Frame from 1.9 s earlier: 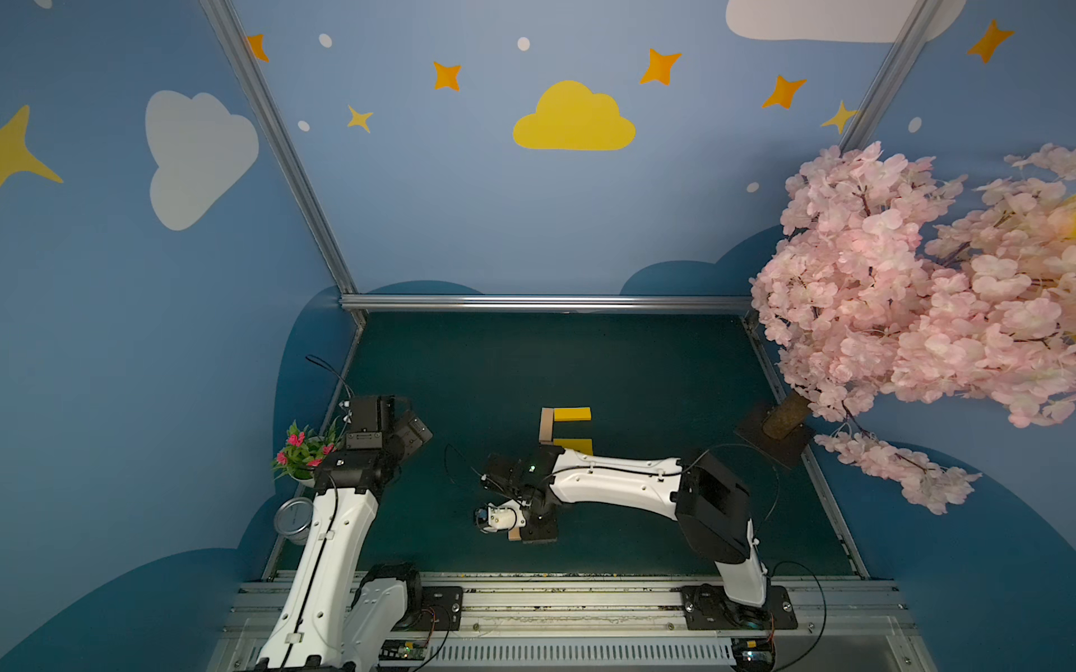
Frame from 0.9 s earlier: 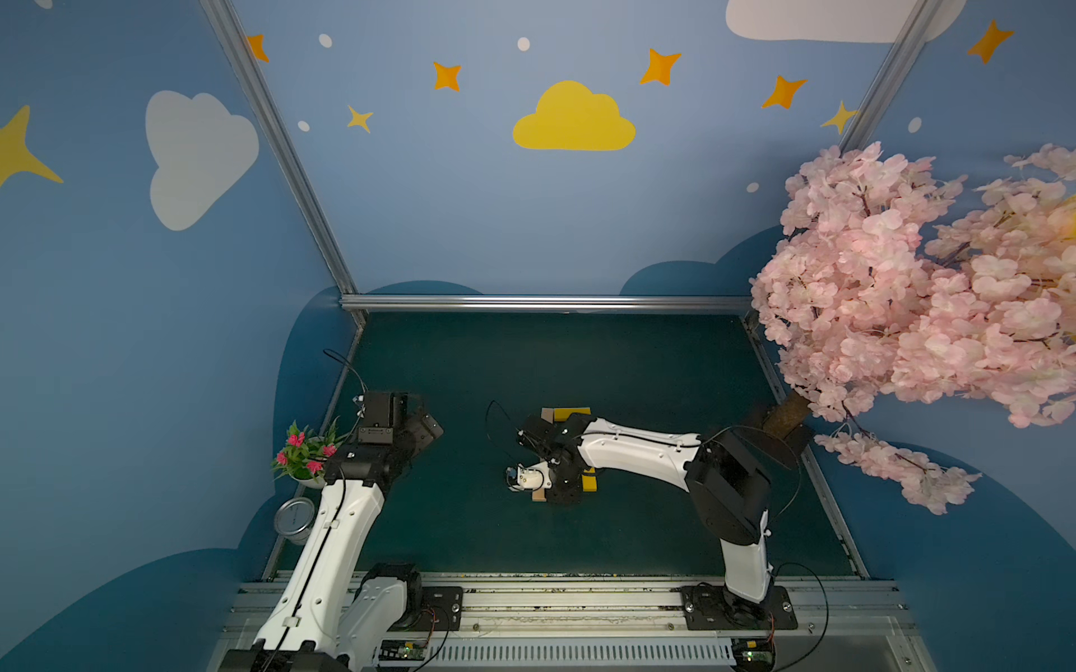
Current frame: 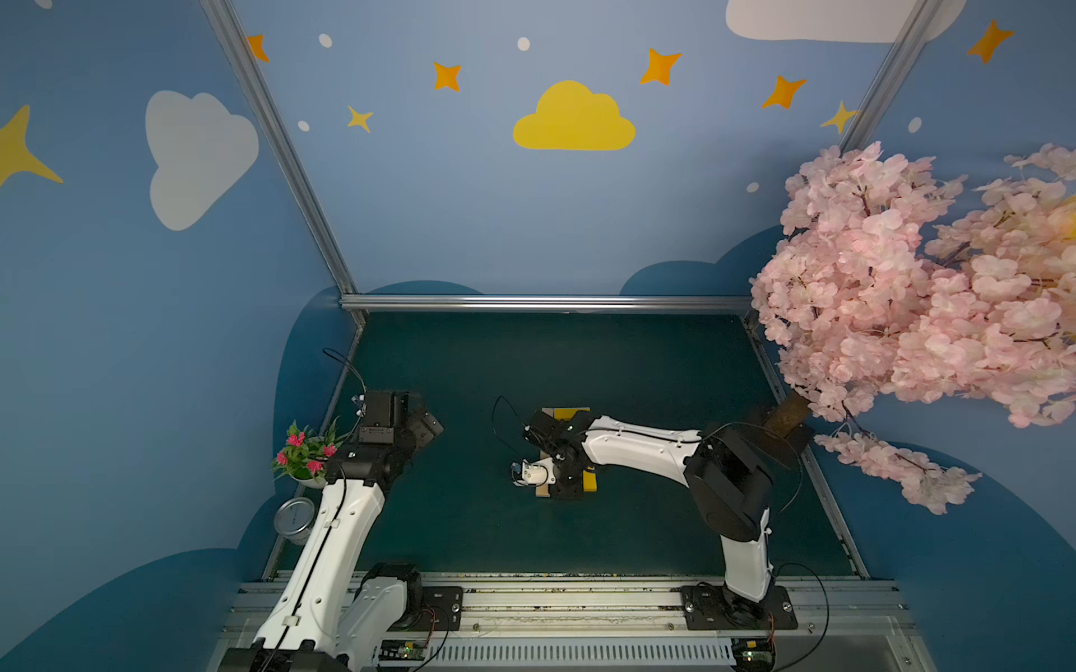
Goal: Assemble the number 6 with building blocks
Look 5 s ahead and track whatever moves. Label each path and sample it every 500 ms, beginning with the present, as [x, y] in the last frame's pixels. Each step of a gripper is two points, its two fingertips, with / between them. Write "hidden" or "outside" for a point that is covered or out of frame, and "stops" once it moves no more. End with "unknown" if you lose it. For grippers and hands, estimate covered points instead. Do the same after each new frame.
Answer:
left gripper: [442, 430]/[434, 440] [442, 430]/[434, 440] [442, 430]/[434, 440] [442, 431]/[434, 441] [442, 432]/[434, 442] [442, 436]/[433, 446] [441, 439]/[432, 449] [440, 440]/[431, 450] [445, 438]/[436, 448] [461, 426]/[453, 436] [474, 394]/[468, 405]
right gripper: [563, 497]/[563, 482] [564, 496]/[564, 481] [566, 496]/[566, 480] [567, 495]/[567, 480] [567, 494]/[567, 479] [567, 494]/[567, 479] [567, 494]/[567, 478] [568, 486]/[567, 471] [585, 462]/[580, 449] [613, 437]/[602, 424] [641, 428]/[631, 412]

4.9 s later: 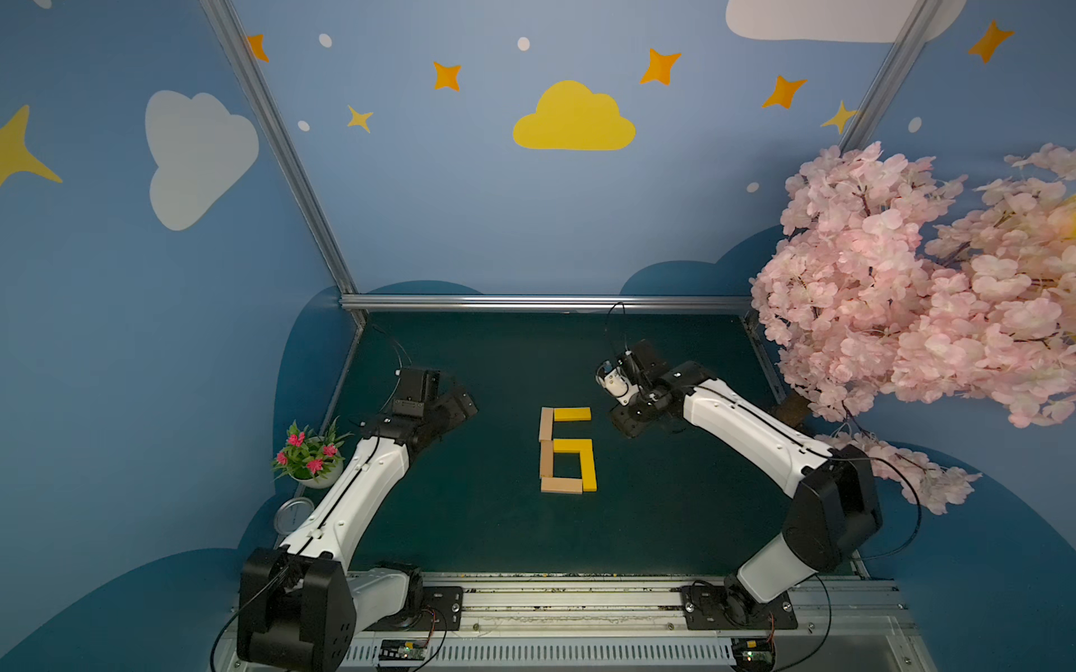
left gripper: [476, 407]/[469, 418] [470, 356]/[467, 367] [478, 356]/[474, 371] [479, 363]/[475, 385] [443, 408]/[446, 428] [450, 411]/[454, 430] stops
right gripper: [625, 437]/[614, 423] [687, 402]/[682, 381] [677, 407]/[671, 386] [668, 415]/[661, 395] [673, 439]/[672, 419] [678, 430]/[680, 410] stops

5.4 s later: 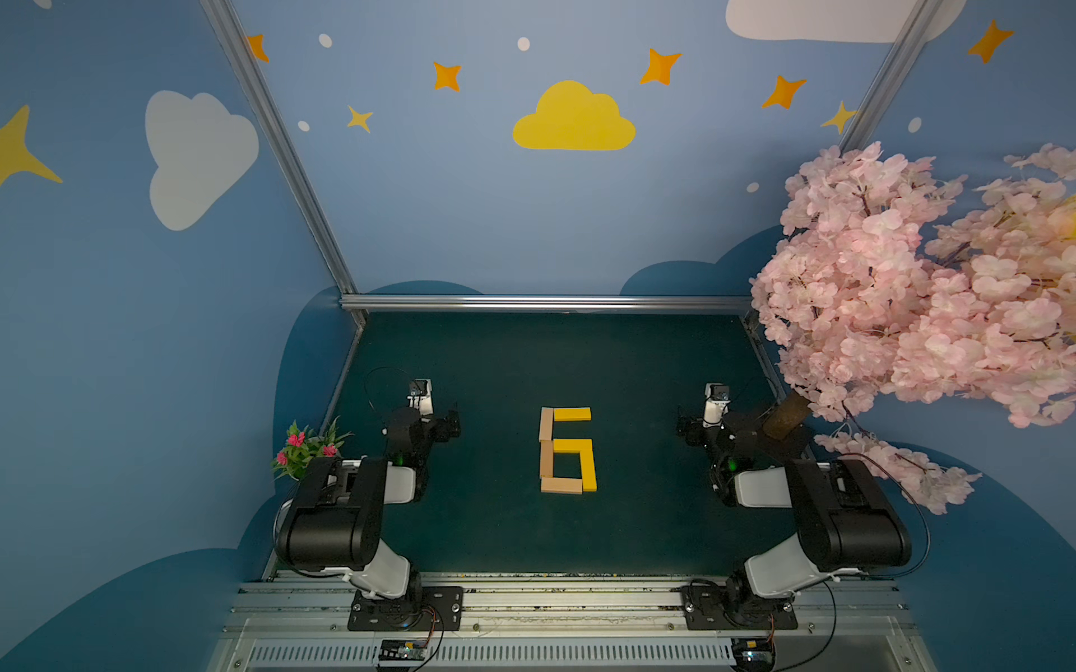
left gripper: [456, 408]/[457, 433] [471, 361]/[472, 398] [514, 398]/[512, 415] [531, 413]/[528, 424] [537, 426]/[534, 436] [540, 429]/[537, 439] [542, 430]/[538, 440] [543, 432]/[539, 442] [545, 433]/[541, 443] [538, 427]/[535, 437] [493, 407]/[489, 418]
right gripper: [678, 435]/[679, 410] [671, 378]/[662, 348] [644, 391]/[637, 372] [648, 393]/[642, 375] [657, 397]/[650, 379] [663, 401]/[657, 382] [668, 405]/[661, 385] [670, 406]/[664, 386] [671, 408]/[664, 388] [670, 410]/[663, 389] [669, 419]/[663, 399]

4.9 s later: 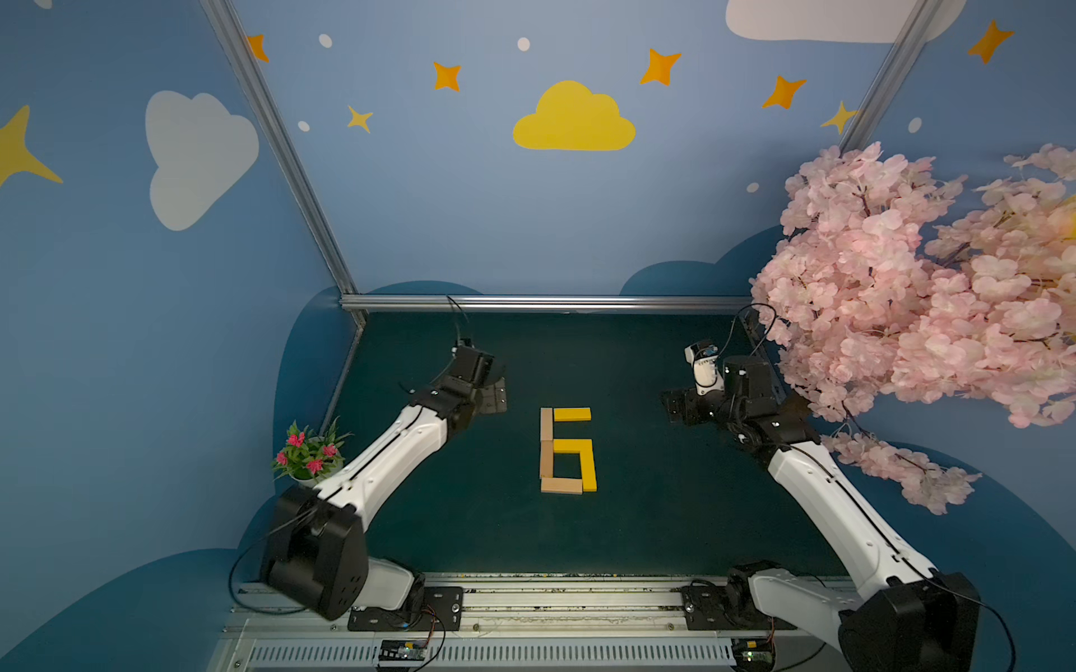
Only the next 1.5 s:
left gripper: [506, 402]/[501, 412] [439, 427]/[441, 442] [432, 414]/[435, 432] [439, 421]/[445, 442]
right gripper: [667, 415]/[661, 395] [676, 436]/[673, 414] [671, 436]/[670, 416] [675, 455]/[677, 435]

